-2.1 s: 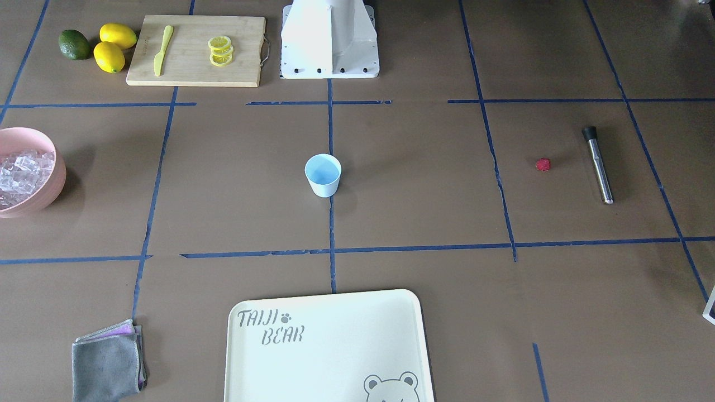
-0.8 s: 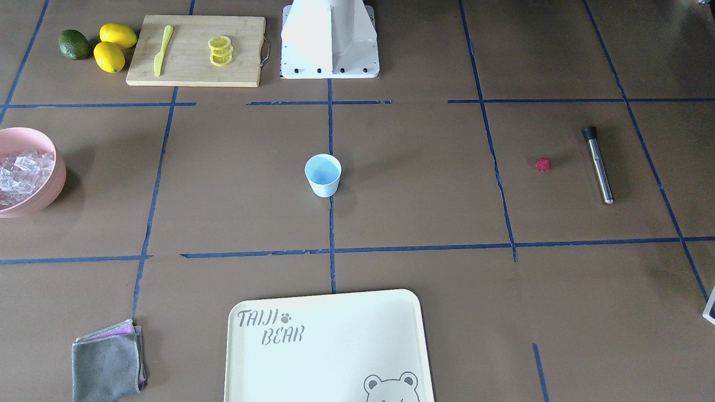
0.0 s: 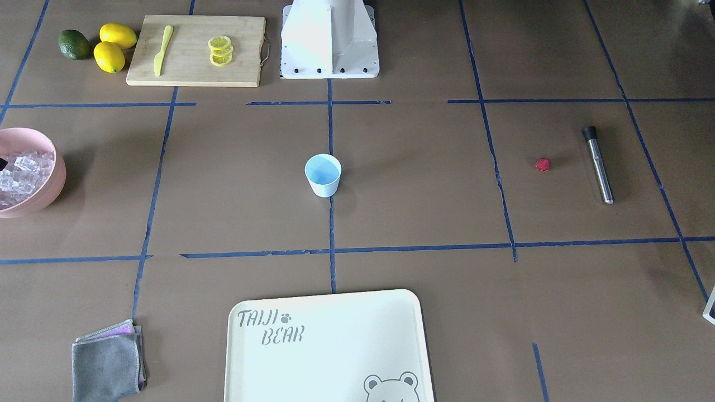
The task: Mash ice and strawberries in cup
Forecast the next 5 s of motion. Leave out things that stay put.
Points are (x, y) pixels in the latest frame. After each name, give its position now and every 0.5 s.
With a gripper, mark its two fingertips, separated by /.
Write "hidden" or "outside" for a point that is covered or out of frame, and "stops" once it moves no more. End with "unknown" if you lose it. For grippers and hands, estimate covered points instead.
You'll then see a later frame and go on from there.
clear ice cube: (34, 166) (34, 166) (34, 166) (34, 166) (42, 160) (50, 153) (116, 148) (253, 147) (303, 154) hidden hidden
robot's right gripper: (5, 166)/outside (33, 165)/(3, 156) (41, 165)/(13, 156) (38, 168)/(12, 160) (33, 167)/(22, 163) (41, 154)/(33, 152) (103, 151)/(94, 151) (259, 150)/(251, 149) (322, 158)/(313, 157) (328, 162)/(314, 160) (328, 165)/(304, 161)

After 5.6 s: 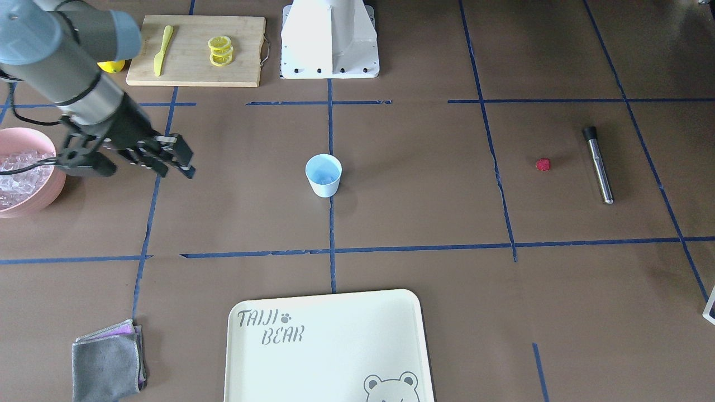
clear ice cube: (11, 171) (11, 171) (11, 171) (11, 171) (11, 171) (10, 165) (9, 158) (8, 151) (101, 144) (207, 142) (289, 149)
robot's right gripper: (193, 176)/(169, 175) (62, 158)/(29, 165) (27, 155)/outside (24, 165)/outside (21, 168)/outside (20, 169)/outside (12, 174)/(1, 177) (15, 158)/(4, 162) (85, 148)/(74, 150) (242, 141)/(232, 141) (315, 153)/(305, 152)

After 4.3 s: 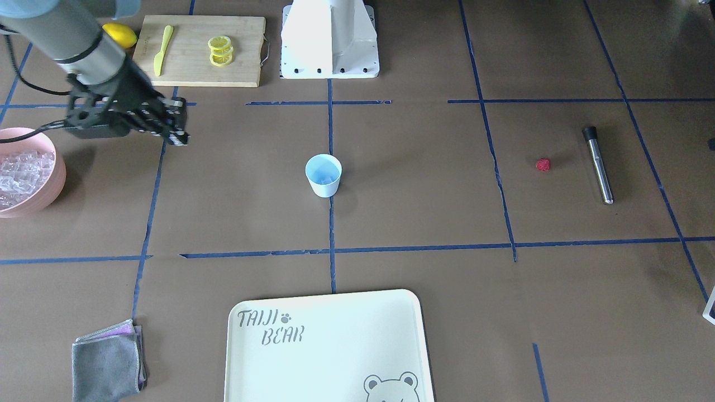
clear ice cube: (177, 140) (258, 146) (315, 153) (321, 160) (328, 167) (329, 172) (326, 177) stops
robot's right gripper: (188, 142)/(177, 143) (300, 148)/(291, 147) (323, 160)/(314, 159) (327, 166)/(317, 165) (332, 168)/(311, 166) (333, 170)/(295, 166) (288, 168)/(248, 166) (163, 165)/(119, 167) (53, 168)/(4, 168) (26, 172)/outside (23, 179)/outside

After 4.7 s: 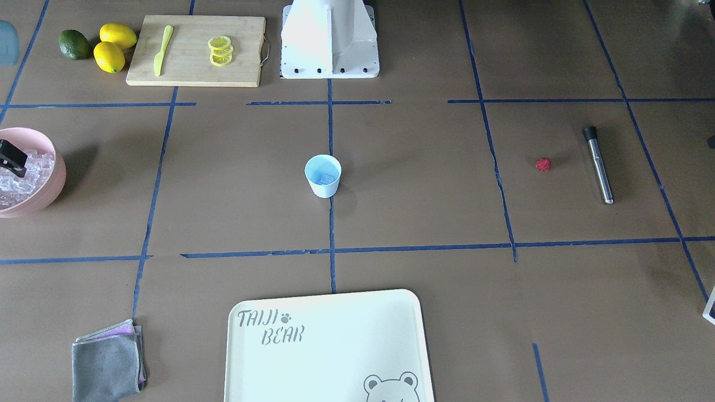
clear ice cube: (32, 176) (32, 176) (32, 176) (45, 174) (71, 168) (97, 162) (156, 159) (257, 159) (313, 161) (322, 167) (324, 170)
robot's right gripper: (24, 174)/outside (23, 186)/outside (31, 187)/outside (31, 185)/(1, 185) (27, 182)/(17, 183) (56, 168)/(46, 169) (180, 163)/(171, 162) (291, 164)/(283, 162) (323, 168)/(315, 165) (330, 173)/(319, 170) (337, 173)/(313, 167)

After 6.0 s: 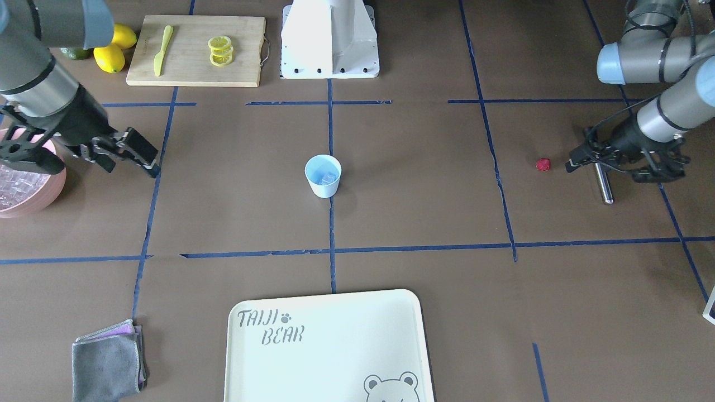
red strawberry: (543, 164) (543, 164) (543, 164) (542, 165) (541, 166) (491, 167) (439, 166) (398, 163) (356, 160) (329, 161) (324, 169)
robot's left gripper: (605, 170)/(572, 170) (560, 163)/(527, 166) (556, 163)/(523, 166) (556, 164)/(525, 167) (543, 168)/(530, 169) (511, 172)/(499, 172) (417, 163)/(405, 164) (358, 160)/(345, 160) (334, 163)/(322, 163) (330, 162)/(317, 162) (340, 164)/(312, 165)
robot's right gripper: (159, 175)/(119, 170) (118, 175)/(75, 172) (117, 174)/(74, 172) (116, 174)/(74, 172) (117, 175)/(74, 172) (116, 174)/(74, 172) (113, 174)/(71, 172) stops

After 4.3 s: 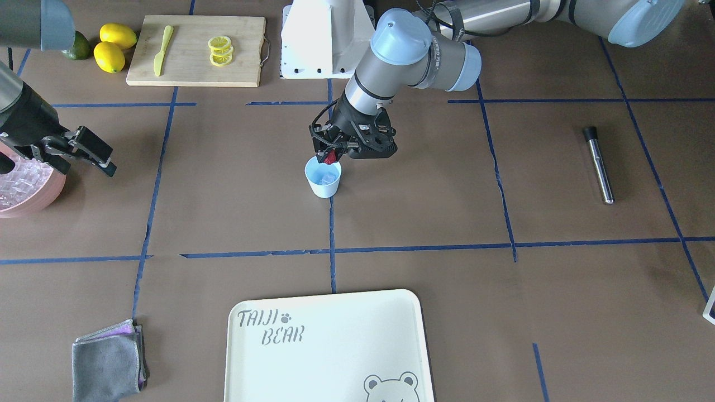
red strawberry: (331, 157) (326, 166) (321, 174) stops
steel muddler with black tip: (599, 164) (599, 164) (599, 164) (599, 164) (599, 164) (599, 164) (599, 164) (599, 164) (593, 165) (582, 166) (571, 168)
robot's left gripper: (330, 162)/(318, 162) (335, 163)/(315, 164) (355, 165)/(323, 166) (458, 174)/(428, 172) (584, 178)/(554, 173) (620, 179)/(591, 179) (624, 180)/(596, 181) (620, 181)/(592, 182) (614, 182)/(586, 182) (611, 183)/(588, 182) (597, 183)/(586, 183)
robot's right gripper: (112, 173)/(70, 170) (112, 170)/(69, 168) (100, 171)/(57, 169) (34, 173)/outside (3, 170)/outside stops

